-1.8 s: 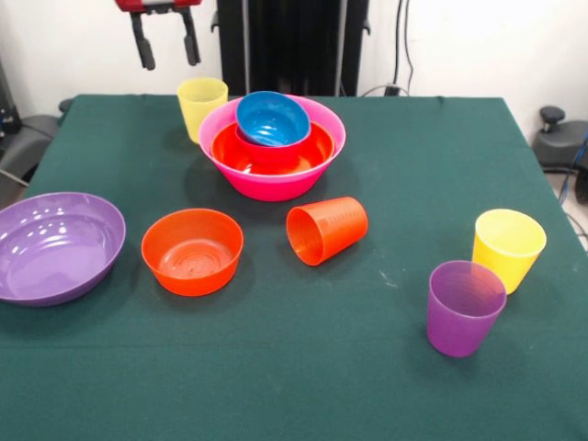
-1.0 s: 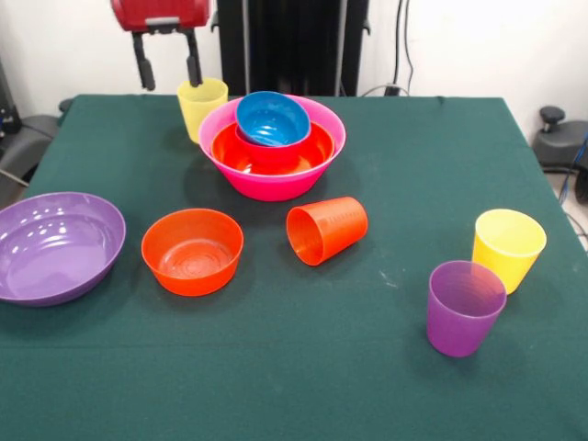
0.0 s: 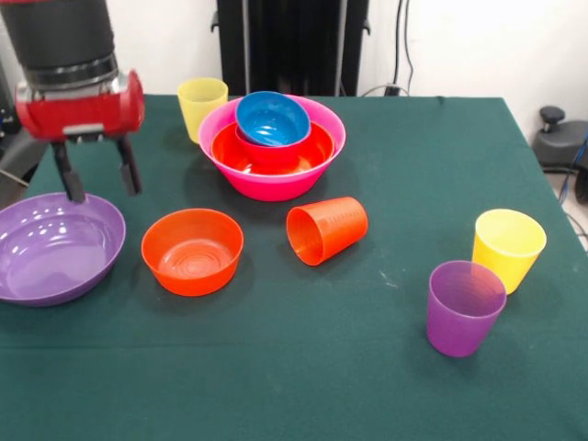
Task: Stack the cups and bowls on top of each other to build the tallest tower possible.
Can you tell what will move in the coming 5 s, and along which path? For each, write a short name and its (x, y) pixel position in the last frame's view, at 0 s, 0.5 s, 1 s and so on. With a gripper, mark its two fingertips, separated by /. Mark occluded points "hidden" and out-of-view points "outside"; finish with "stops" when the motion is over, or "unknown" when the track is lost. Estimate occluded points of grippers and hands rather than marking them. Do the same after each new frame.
purple bowl: (51, 249) (51, 249) (51, 249) (51, 249) (51, 249) (51, 249) (51, 249) (51, 249) (55, 242) (64, 231) (76, 224)
gripper: (131, 185)/(91, 189) (137, 239)/(98, 246) (170, 276)/(132, 283) (185, 286)/(149, 293) (164, 279)/(127, 285) (123, 237)/(84, 242) (131, 216)/(92, 222) (140, 217)/(104, 223) (129, 220)/(96, 226) (141, 235)/(110, 243) (154, 254)/(122, 262)

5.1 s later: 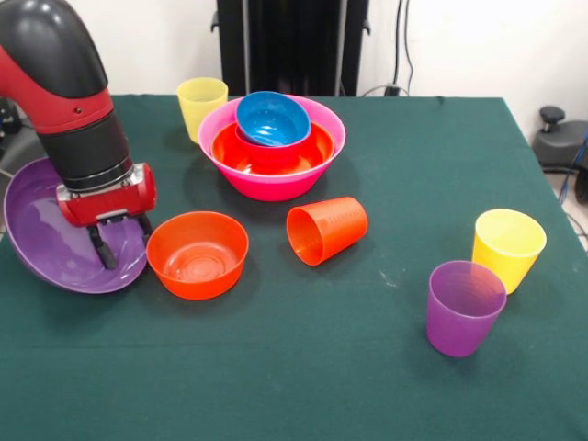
purple bowl: (76, 225) (75, 228) (60, 237) (55, 246) (54, 249) (42, 246) (27, 246) (27, 246) (26, 245) (29, 230) (30, 238)
gripper: (153, 257)/(122, 265) (154, 259)/(122, 266) (154, 247)/(122, 255) (164, 210)/(131, 218) (170, 212)/(137, 220) (164, 223)/(131, 230) (130, 226)/(95, 232) (107, 221)/(70, 226) (100, 234)/(63, 238) (114, 259)/(79, 264) (123, 265)/(89, 271)

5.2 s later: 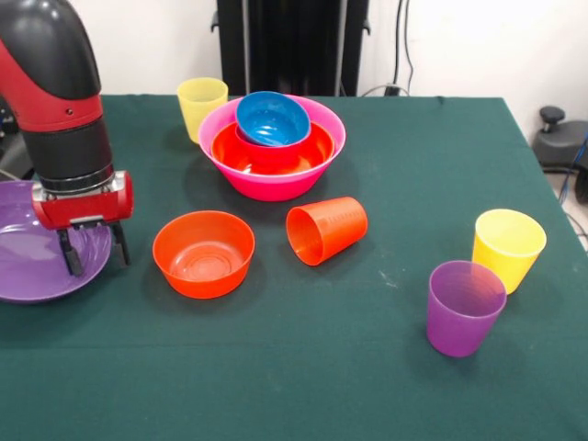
purple bowl: (30, 242) (21, 248) (3, 255) (0, 239) (0, 206) (23, 156) (81, 95) (157, 66) (189, 64) (180, 68) (203, 62)
gripper: (122, 266)/(88, 271) (111, 269)/(88, 273) (87, 255)/(80, 256) (51, 219)/(51, 219) (54, 193)/(54, 193) (81, 129)/(81, 129) (154, 66)/(154, 66) (241, 40)/(241, 40) (262, 48)/(262, 48) (242, 54)/(242, 54) (267, 50)/(267, 50)

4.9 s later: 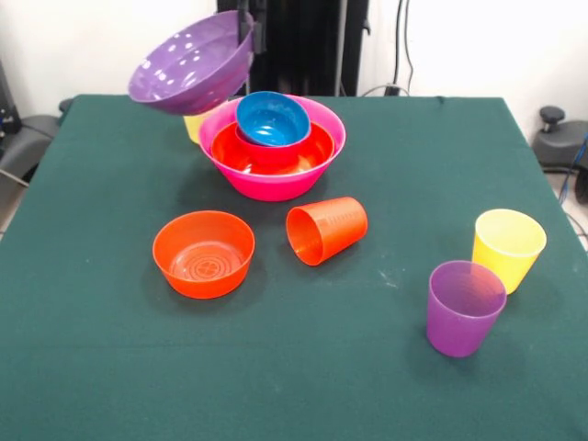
purple bowl: (192, 62) (247, 58) (272, 76) (262, 95) (244, 105) (237, 111) (232, 115) (230, 113) (248, 105) (233, 103) (210, 102)
gripper: (262, 51)/(262, 51) (317, 47)/(317, 47) (335, 69)/(335, 69) (316, 94)/(316, 94) (301, 108)/(301, 108) (292, 120)/(292, 120) (289, 123)/(289, 123) (287, 112)/(287, 112) (307, 99)/(307, 99) (290, 99)/(290, 99) (264, 97)/(264, 97)

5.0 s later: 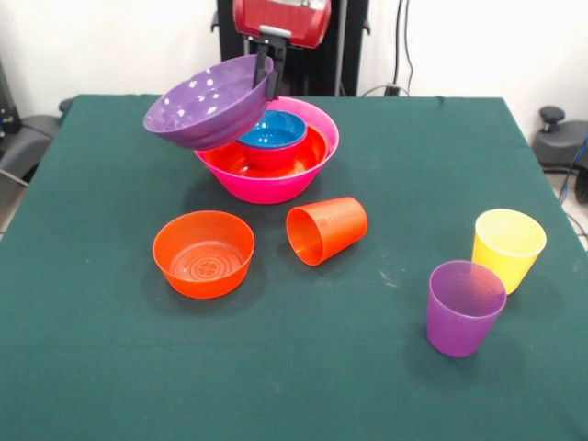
purple bowl: (210, 102) (223, 92) (240, 86) (237, 89) (224, 99) (229, 105) (237, 105) (239, 114) stops
gripper: (266, 98)/(266, 98) (283, 86)/(283, 86) (323, 75)/(323, 75) (297, 87)/(297, 87) (272, 101)/(272, 101) (284, 108)/(284, 108) (292, 107)/(292, 107) (299, 106)/(292, 104) (307, 109)/(277, 101) (303, 104)/(272, 96) (317, 105)/(286, 97)

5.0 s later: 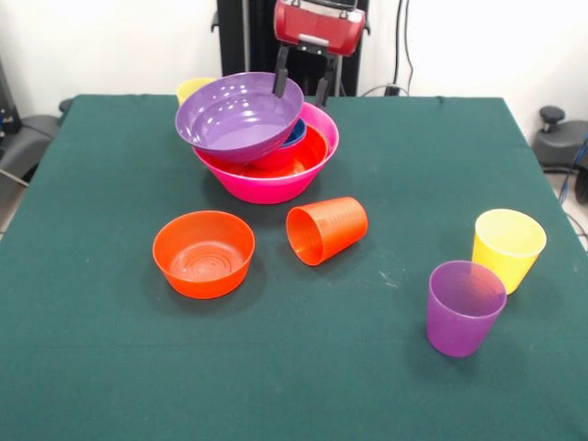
purple bowl: (239, 117) (239, 117) (260, 105) (269, 101) (263, 105) (260, 108) (254, 108) stops
gripper: (317, 105)/(286, 97) (323, 123)/(293, 117) (324, 147)/(295, 141) (324, 147)/(297, 142) (328, 143)/(300, 138) (336, 104)/(306, 98) (340, 70)/(308, 64) (312, 54)/(279, 47) (223, 52)/(188, 43) (182, 83)/(142, 76) (201, 127)/(158, 122)

